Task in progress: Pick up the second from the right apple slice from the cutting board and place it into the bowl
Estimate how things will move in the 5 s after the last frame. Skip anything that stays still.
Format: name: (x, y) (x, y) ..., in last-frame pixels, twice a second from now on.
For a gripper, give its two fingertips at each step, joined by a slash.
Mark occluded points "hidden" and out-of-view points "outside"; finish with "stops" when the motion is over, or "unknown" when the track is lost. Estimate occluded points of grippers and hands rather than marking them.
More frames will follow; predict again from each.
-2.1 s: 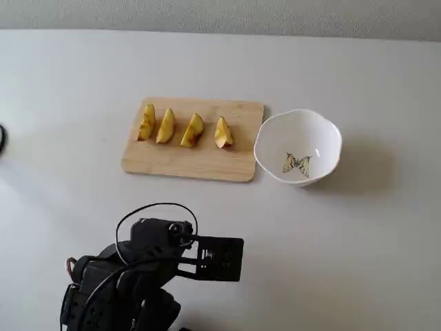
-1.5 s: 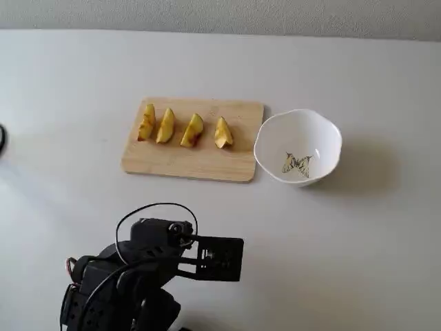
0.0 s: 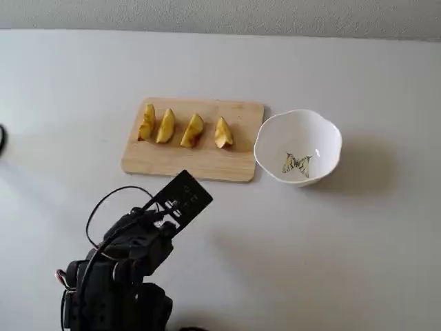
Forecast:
bruised apple slice: (192, 130) (192, 130) (192, 130) (195, 132) (198, 121) (219, 83) (309, 134) (293, 154) stops
black robot gripper: (134, 212)/(141, 217) (153, 175)/(167, 185) (173, 139)/(192, 152) (185, 126)/(204, 141) (187, 116)/(202, 130) (209, 78)/(223, 94) (307, 121)/(312, 141) (288, 105)/(297, 127) (196, 32)/(212, 41) (40, 97)/(55, 102) (116, 158)/(128, 163)

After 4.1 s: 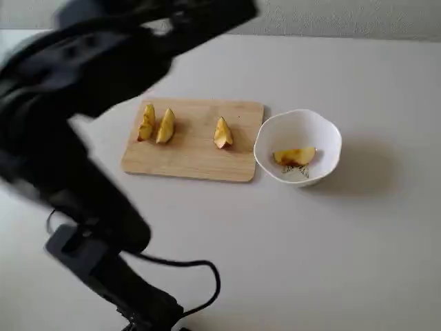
black robot gripper: (165, 19)/(181, 29) (8, 116)/(24, 120) (143, 169)/(154, 174) (149, 189)/(159, 193) (155, 210)/(165, 212) (160, 226)/(170, 228) stops

